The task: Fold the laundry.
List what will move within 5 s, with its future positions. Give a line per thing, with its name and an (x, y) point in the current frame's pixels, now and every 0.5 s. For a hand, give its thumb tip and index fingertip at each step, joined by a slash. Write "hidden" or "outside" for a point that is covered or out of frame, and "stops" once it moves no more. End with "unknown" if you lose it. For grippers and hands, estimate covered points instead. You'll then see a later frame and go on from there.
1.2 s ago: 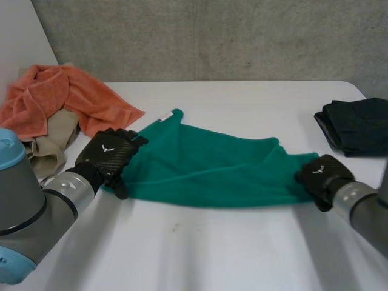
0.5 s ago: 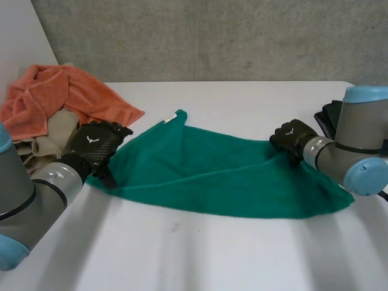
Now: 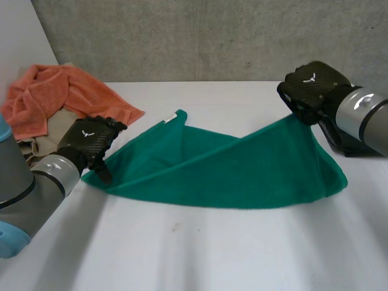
green towel: (226, 166) (218, 173) (224, 172) (228, 157) (217, 72) (209, 129) (206, 150) (203, 144) (208, 129) (210, 96) (209, 86)
left robot hand: (109, 181)/(125, 127) (96, 188)/(113, 140) (96, 189)/(109, 161) (99, 162)/(108, 153) outside (96, 123)/(102, 114) (93, 127)/(100, 118) (91, 137)/(99, 127) (88, 104)/(95, 94) (83, 67)/(91, 56) (83, 106)/(92, 94)
right robot hand: (305, 122)/(293, 113) (316, 175)/(306, 166) (325, 166)/(316, 158) (330, 150)/(323, 142) (353, 56)/(345, 45) (322, 158)/(310, 131) (312, 197)/(295, 165) (320, 173)/(309, 155) (340, 122)/(331, 110) (349, 82)/(340, 71) (340, 114)/(329, 102)

